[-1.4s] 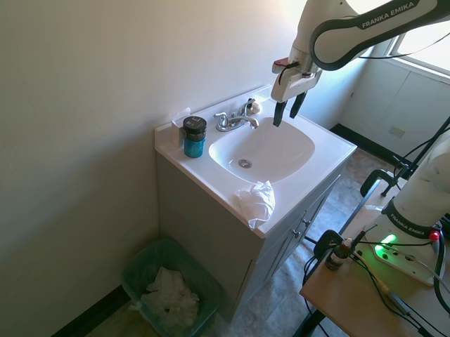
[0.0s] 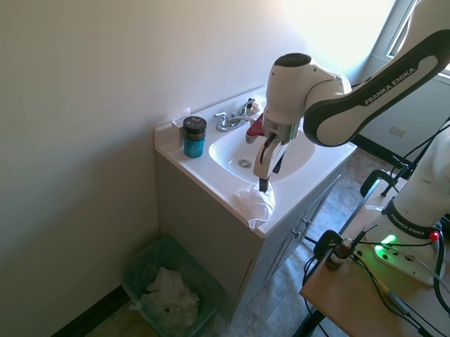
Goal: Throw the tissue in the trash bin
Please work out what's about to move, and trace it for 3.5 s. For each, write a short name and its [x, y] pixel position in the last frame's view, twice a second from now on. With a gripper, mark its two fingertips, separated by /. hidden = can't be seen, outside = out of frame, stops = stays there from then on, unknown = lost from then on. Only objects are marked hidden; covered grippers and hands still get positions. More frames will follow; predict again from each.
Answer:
crumpled white tissue: [257, 204] [254, 206] [253, 203] [244, 203] [217, 214] [190, 226] [183, 232] [178, 259]
gripper: [275, 173]/[264, 190] [269, 186]/[258, 204] [266, 185]/[256, 202] [261, 185]/[256, 193] [237, 177]/[236, 178] [194, 203]/[194, 203] [185, 219]/[185, 219] [188, 213]/[184, 220]

